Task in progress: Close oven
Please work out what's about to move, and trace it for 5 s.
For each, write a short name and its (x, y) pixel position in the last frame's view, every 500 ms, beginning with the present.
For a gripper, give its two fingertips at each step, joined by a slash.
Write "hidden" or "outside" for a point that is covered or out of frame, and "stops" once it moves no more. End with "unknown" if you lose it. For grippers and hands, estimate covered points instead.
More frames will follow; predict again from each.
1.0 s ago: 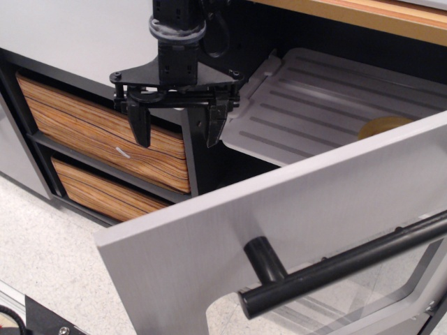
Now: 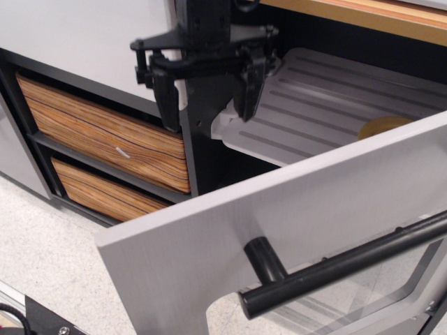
gray oven door with window and black handle: (299, 261) (299, 261) (299, 261) (299, 261) (299, 261) (292, 240) (285, 193) (288, 180) (288, 177) (301, 163) (313, 149)
black two-finger gripper: (174, 131)/(246, 121) (217, 115)/(308, 99) (266, 123)/(366, 107) (293, 164)/(402, 147) (328, 228)/(443, 214) (305, 210)/(406, 195) (268, 177)/(367, 167) (267, 258)/(359, 263) (261, 276)/(345, 281) (266, 246)/(344, 247) (271, 216)/(342, 214)

